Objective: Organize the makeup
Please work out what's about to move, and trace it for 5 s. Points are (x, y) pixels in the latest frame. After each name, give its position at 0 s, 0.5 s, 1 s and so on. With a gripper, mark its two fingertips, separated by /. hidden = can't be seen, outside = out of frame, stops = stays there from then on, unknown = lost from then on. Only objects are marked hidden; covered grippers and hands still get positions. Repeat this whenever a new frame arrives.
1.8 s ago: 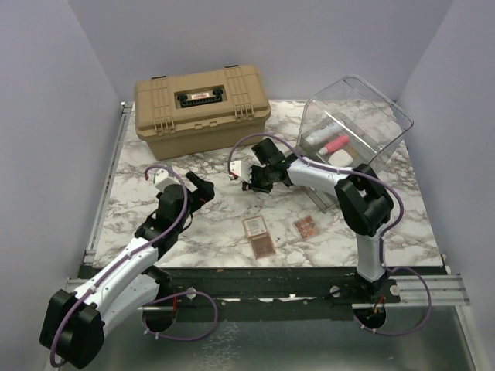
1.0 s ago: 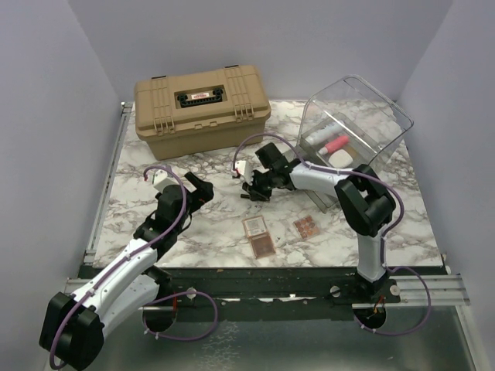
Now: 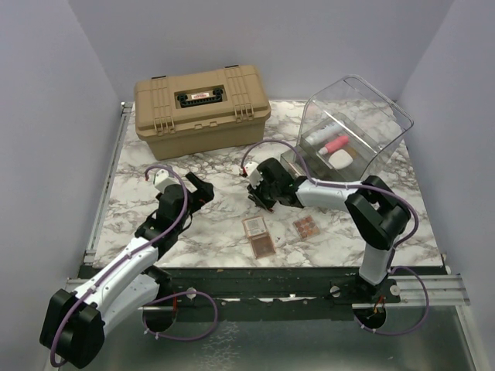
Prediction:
thin red and black makeup pencil: (261, 204) (268, 196) hidden hidden hidden hidden hidden hidden hidden (320, 179) (316, 184)
robot's left gripper: (191, 197)/(210, 185) (191, 198)/(212, 186) (193, 198)/(213, 186) (197, 199)/(216, 187) (204, 198)/(223, 188) (213, 196)/(232, 187) (226, 192)/(243, 184) (235, 189)/(252, 182) (249, 191)/(266, 186) (251, 192)/(267, 187) (262, 193)/(279, 189)
robot's right gripper: (258, 202)/(259, 200) (265, 194)/(267, 192) (275, 178)/(277, 176) (296, 163)/(298, 161) (308, 172)/(310, 171) (309, 175)/(312, 173) (307, 177)/(313, 172) (292, 170)/(299, 163) (283, 168)/(302, 153) (282, 150)/(306, 143) (295, 158)/(321, 152)

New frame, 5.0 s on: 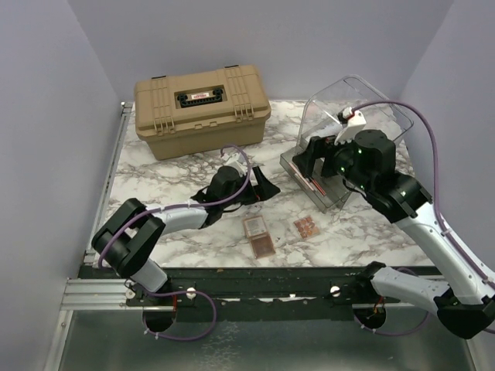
thin red and black makeup pencil: (316, 184) (314, 182) (315, 183) (316, 184) (316, 184) (316, 183) (317, 182) (320, 180) (318, 181) (319, 181) (325, 177)
clear upper drawer: (324, 173) (324, 173) (324, 173) (325, 173) (325, 172) (325, 172) (327, 171) (328, 170) (328, 170) (330, 168) (336, 162)
robot's left gripper: (262, 193)/(279, 189) (279, 185)/(292, 182) (293, 185)/(299, 184) (303, 179)/(307, 178) (305, 180)/(309, 179) (302, 183)/(307, 181) (302, 180)/(307, 179) (304, 176)/(310, 175) (299, 180)/(305, 179) (305, 177)/(307, 176) (313, 171)/(314, 171)
robot's right gripper: (294, 157)/(321, 151) (317, 191)/(343, 194) (331, 190)/(357, 201) (339, 198)/(362, 212) (336, 192)/(358, 206) (333, 192)/(355, 207) stops

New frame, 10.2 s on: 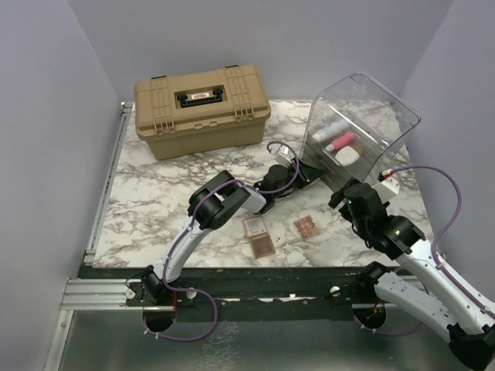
clear lower drawer: (343, 159) (343, 159) (343, 159) (343, 159) (343, 159) (344, 159) (344, 159) (343, 160) (336, 167) (329, 173) (327, 175)
robot's left gripper: (321, 172)/(323, 171) (321, 172)/(323, 170) (319, 174)/(322, 172) (317, 177)/(320, 175) (322, 172)/(325, 170) (323, 172)/(325, 170) (323, 172)/(324, 171) (322, 172)/(322, 172) (315, 175)/(315, 175) (308, 179)/(308, 179) (306, 180)/(306, 180)
robot's right gripper: (334, 194)/(354, 208) (335, 194)/(354, 208) (334, 194)/(354, 208) (334, 194)/(354, 208) (335, 194)/(354, 208) (336, 195)/(355, 209) (336, 196)/(356, 209) (336, 196)/(356, 209) (336, 196)/(356, 209) (340, 190)/(360, 203) (364, 174)/(390, 189)

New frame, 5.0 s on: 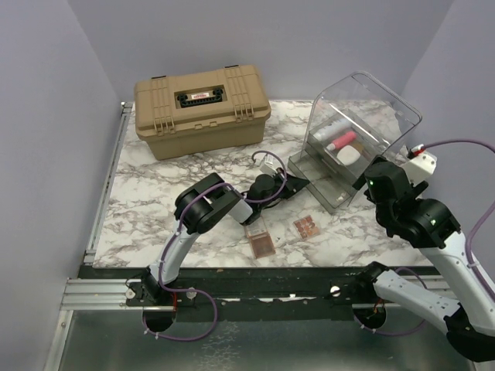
clear lower drawer: (327, 175) (326, 176) (325, 177) (319, 178) (315, 179) stops
robot's left gripper: (306, 180)/(306, 180) (305, 181)/(305, 181) (304, 182)/(304, 182) (300, 185)/(300, 185) (295, 183)/(295, 183) (293, 182)/(293, 182) (287, 184)/(291, 182) (279, 177)/(285, 175) (237, 178)/(250, 174) (211, 190)/(230, 182) (194, 195)/(214, 183)
robot's right gripper: (363, 174)/(389, 190) (362, 171)/(384, 179) (369, 166)/(376, 168) (370, 166)/(370, 166) (365, 166)/(365, 166) (360, 164)/(365, 165) (343, 163)/(363, 163) (341, 170)/(367, 169) (331, 173)/(356, 171) (297, 193)/(320, 185) (259, 221)/(283, 212)

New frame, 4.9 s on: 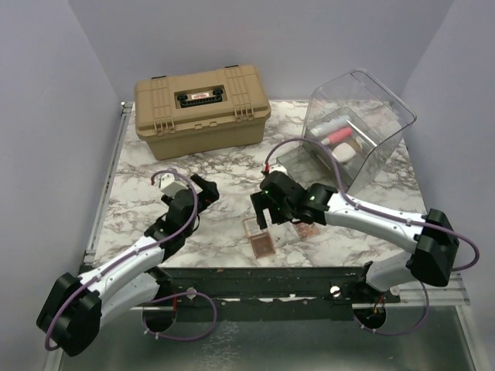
square pink palette with white label: (254, 226) (254, 226) (254, 226) (257, 217) (261, 205) hidden hidden hidden (300, 173) (299, 172) hidden
robot's left gripper: (194, 195)/(214, 183) (188, 202)/(208, 189) (185, 203)/(204, 188) (186, 204)/(205, 189) (193, 202)/(212, 188) (205, 197)/(225, 185) (205, 195)/(224, 184) (205, 197)/(225, 186) (206, 199)/(226, 188) stops
robot's right gripper: (259, 220)/(283, 211) (246, 229)/(271, 222) (243, 229)/(266, 221) (248, 221)/(266, 215) (266, 184)/(285, 182) (287, 168)/(305, 163) (293, 164)/(308, 155) (293, 170)/(306, 159) (294, 171)/(308, 159) (290, 169)/(307, 155) (260, 178)/(282, 165)

